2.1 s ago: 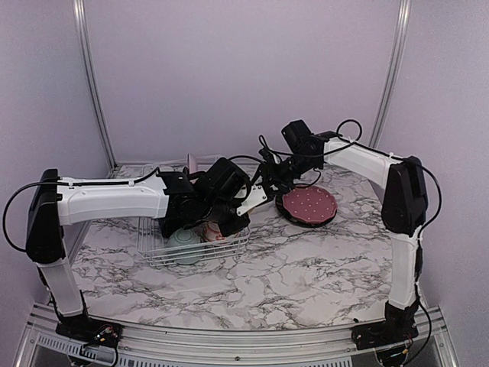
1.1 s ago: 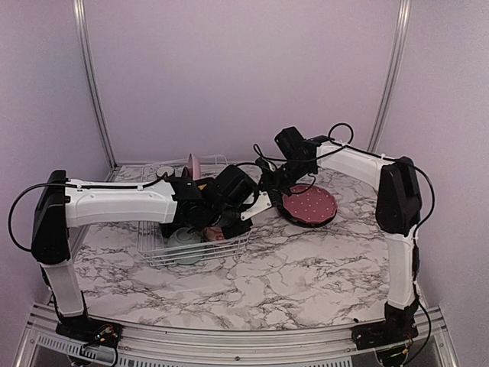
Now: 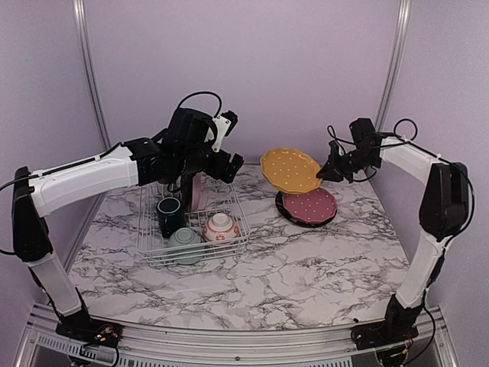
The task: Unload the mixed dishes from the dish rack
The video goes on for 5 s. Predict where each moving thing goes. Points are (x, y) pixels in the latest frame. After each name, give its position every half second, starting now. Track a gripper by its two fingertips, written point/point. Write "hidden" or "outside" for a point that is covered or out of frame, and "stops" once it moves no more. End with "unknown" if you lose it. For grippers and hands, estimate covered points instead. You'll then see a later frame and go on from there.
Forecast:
yellow dotted plate: (290, 171) (308, 190) (312, 200) stops
robot's left gripper: (213, 147)/(242, 163) (198, 143)/(228, 149) (193, 143)/(222, 145) (191, 149)/(220, 149) (191, 156)/(215, 153) (194, 162)/(210, 158) (203, 167)/(211, 165) (206, 162)/(207, 162) (188, 150)/(196, 146) (192, 164)/(202, 159) (198, 164)/(198, 164)
robot's right gripper: (317, 176)/(318, 177) (337, 194)/(338, 194) (338, 203)/(339, 204) (335, 202)/(336, 203) (331, 196)/(342, 201) (333, 179)/(348, 187) (332, 172)/(347, 180) (331, 169)/(346, 178) stops

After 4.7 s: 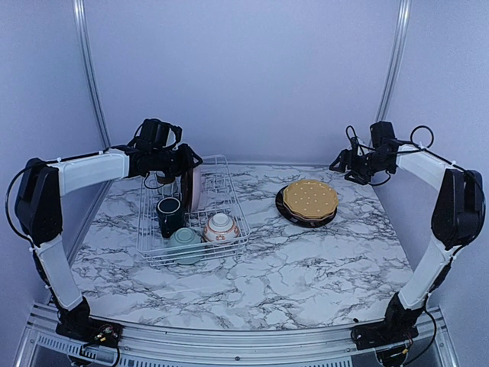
light pink plate: (195, 183) (196, 180) (200, 154) (215, 136) (236, 159) (256, 179) (257, 183) (257, 185) (265, 186) (284, 178) (311, 178)
robot's left gripper: (195, 165)/(201, 162) (199, 162)/(199, 162) (202, 139)/(202, 139) (227, 122)/(227, 122) (253, 175)/(253, 176) (258, 208)/(258, 209) (259, 214)/(259, 215) (257, 215)/(257, 216) (250, 194)/(260, 224) (240, 165)/(261, 193) (216, 141)/(244, 155)
robot's right gripper: (330, 168)/(345, 177) (330, 168)/(345, 177) (330, 168)/(344, 177) (329, 152)/(346, 165) (314, 148)/(332, 161) (286, 154)/(302, 162) (269, 169)/(283, 170) (272, 176)/(273, 176) (284, 174)/(284, 174) (310, 170)/(310, 171) (336, 169)/(337, 170)

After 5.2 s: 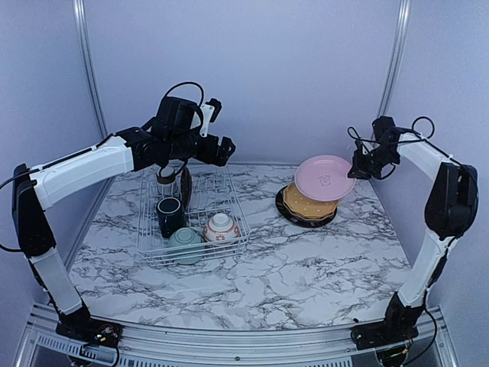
light pink plate: (325, 178) (320, 186) (313, 194) stops
dark red floral plate: (186, 189) (186, 189) (186, 189) (186, 189) (186, 189) (186, 189) (186, 189) (186, 183) (198, 172) (219, 165) (245, 179)
robot's left gripper: (207, 141)/(235, 150) (199, 150)/(227, 155) (189, 153)/(217, 154) (181, 159)/(209, 158) (177, 169)/(197, 162) (187, 182)/(199, 178) (190, 185)/(192, 184) (188, 181)/(189, 181) (193, 160)/(193, 159) (220, 165)/(220, 165) (241, 196)/(242, 196)
robot's right gripper: (349, 176)/(350, 176) (349, 183)/(349, 184) (334, 193)/(339, 195) (329, 182)/(345, 188) (344, 155)/(364, 163) (371, 136)/(393, 149) (364, 138)/(384, 151) (358, 138)/(376, 152) (345, 141)/(360, 156) (322, 143)/(337, 157) (304, 157)/(318, 169)

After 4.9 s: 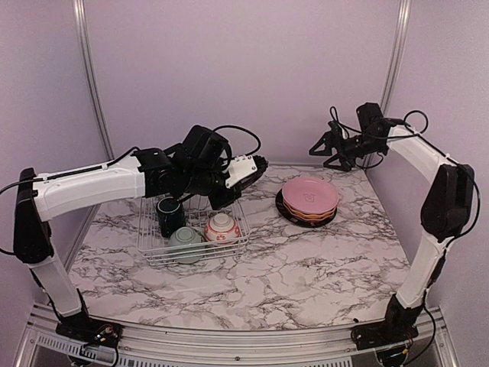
dark red floral plate: (244, 175) (248, 196) (249, 192) (250, 192) (254, 192) (284, 177) (313, 179) (314, 189) (310, 191) stops
robot's left gripper: (241, 188)/(241, 188) (239, 214)/(239, 214) (241, 210)/(241, 211) (242, 210)/(242, 211) (244, 207)/(242, 217) (237, 180)/(241, 215) (207, 149)/(230, 176) (179, 144)/(210, 159) (172, 154)/(202, 163) (184, 166)/(211, 178) (196, 186)/(218, 201)
robot's right gripper: (310, 153)/(323, 165) (285, 164)/(296, 172) (269, 181)/(276, 185) (268, 188)/(271, 191) (268, 190)/(269, 190) (298, 178)/(299, 178) (333, 179)/(334, 180) (333, 189)/(333, 189) (331, 182)/(339, 187) (333, 172)/(347, 180) (347, 145)/(368, 155)

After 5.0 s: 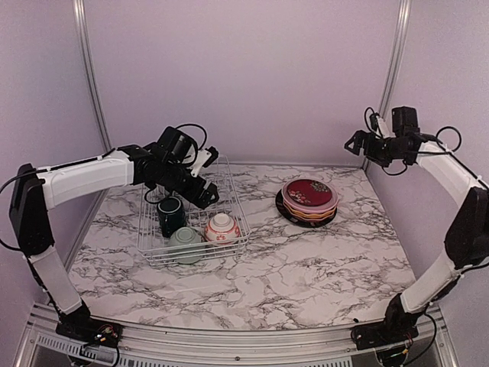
white bowl with red pattern: (222, 229) (222, 229) (222, 229) (222, 229) (219, 218) (218, 203) (223, 182) (229, 160) (232, 149) (234, 144) (240, 142)
robot's left gripper: (195, 185)/(217, 199) (209, 204)/(227, 222) (217, 216)/(228, 230) (219, 215)/(227, 225) (214, 207)/(223, 216) (209, 184)/(219, 191) (211, 152)/(222, 154) (213, 146)/(223, 147) (216, 139)/(225, 139) (217, 135)/(226, 135) (217, 136)/(228, 136)
robot's right gripper: (346, 146)/(366, 156) (354, 139)/(375, 151) (351, 136)/(371, 149) (344, 141)/(361, 154) (322, 150)/(337, 162) (302, 151)/(311, 164) (266, 152)/(269, 164) (250, 137)/(249, 148) (248, 138)/(246, 144) (248, 133)/(247, 135) (249, 130)/(249, 130)

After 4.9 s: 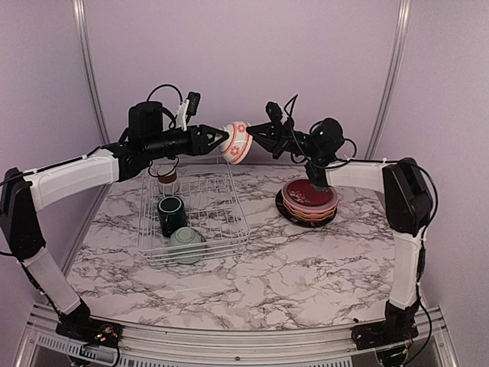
white bowl with red pattern: (235, 142) (272, 138) (335, 152) (366, 183) (368, 195) (362, 199) (356, 204) stops
robot's left gripper: (218, 136)/(227, 136) (209, 133)/(228, 133) (203, 133)/(225, 131) (196, 137)/(220, 133) (186, 154)/(213, 152) (175, 163)/(202, 162) (164, 183)/(191, 184) (158, 214)/(185, 215) (169, 234)/(189, 242) (185, 229)/(197, 234) (191, 220)/(207, 227)
robot's right gripper: (248, 130)/(248, 130) (282, 127)/(282, 127) (337, 143)/(337, 144) (361, 176)/(361, 176) (354, 198)/(355, 198) (348, 203)/(351, 202) (342, 202)/(354, 202) (338, 194)/(357, 195) (341, 185)/(361, 187) (342, 183)/(362, 186) (343, 179)/(363, 182)

